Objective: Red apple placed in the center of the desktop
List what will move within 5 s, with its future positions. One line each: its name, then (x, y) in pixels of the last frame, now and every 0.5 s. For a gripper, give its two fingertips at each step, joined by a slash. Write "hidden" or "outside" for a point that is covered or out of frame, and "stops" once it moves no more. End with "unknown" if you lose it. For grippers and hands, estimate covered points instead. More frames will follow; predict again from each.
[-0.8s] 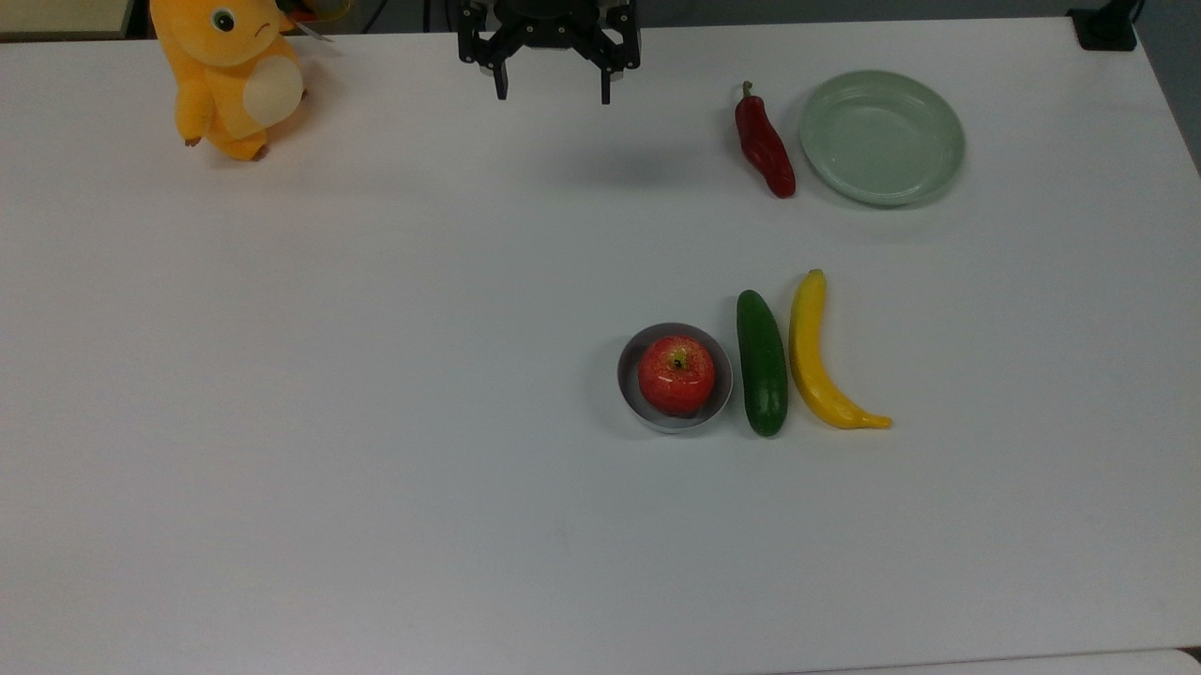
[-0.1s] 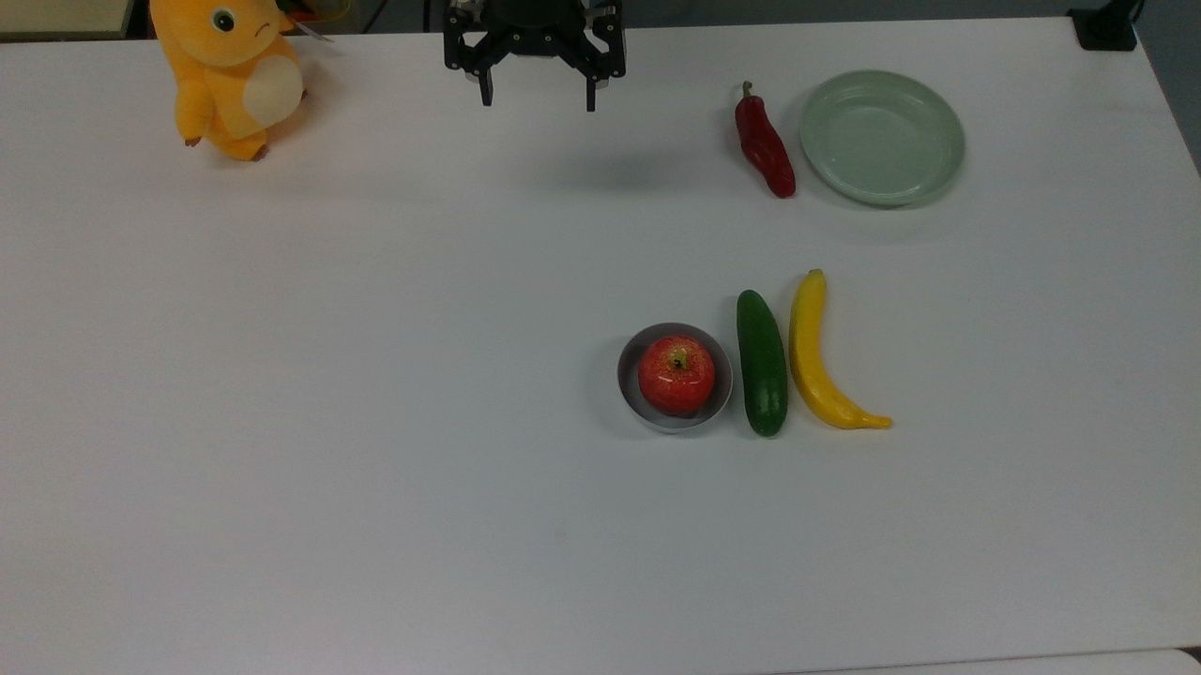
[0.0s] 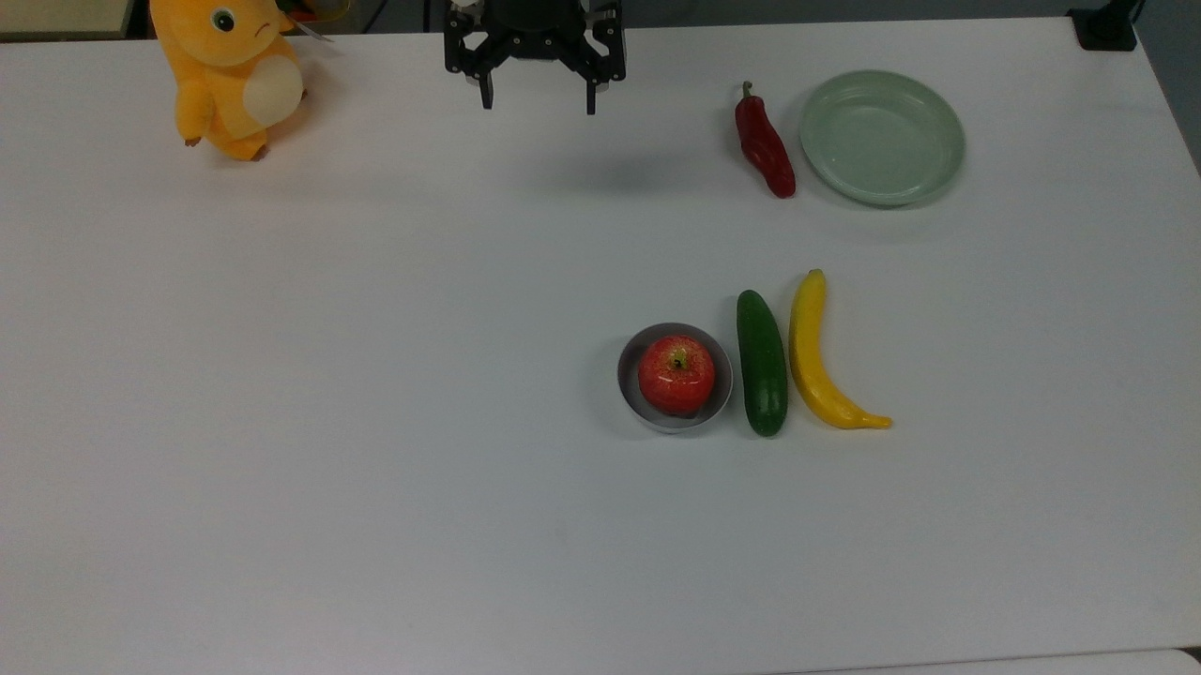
red apple: (676, 375) (676, 375) (676, 375) (676, 375) (676, 375) (676, 375) (671, 377) (667, 380) (663, 358) (634, 266) (569, 205)
black robot gripper: (488, 107)/(591, 113) (519, 200)/(621, 205) (553, 290)/(654, 295) (608, 333)/(706, 332) (626, 361)/(722, 361) (629, 370)/(723, 373) (630, 376)/(713, 380) (629, 379)/(706, 384) (623, 355)/(703, 361) (594, 263)/(675, 270) (532, 204)/(607, 213)

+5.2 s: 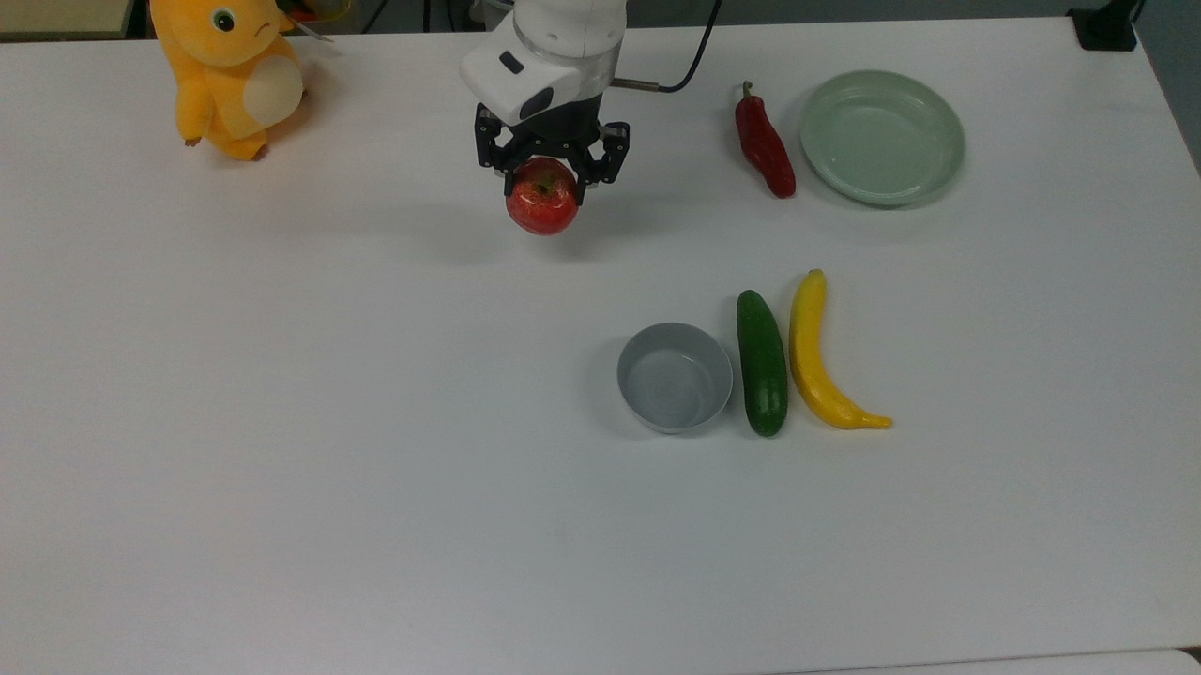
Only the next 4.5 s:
red apple: (542, 195) (519, 215) (513, 251) (511, 260) stops
black robot gripper: (507, 195)/(580, 204) (485, 213)/(553, 223) (479, 249)/(547, 257) (474, 258)/(547, 266) (470, 256)/(556, 265) (452, 252)/(543, 263) (415, 183)/(512, 202) (438, 135)/(538, 153) (511, 142)/(610, 152) (498, 150)/(596, 161)

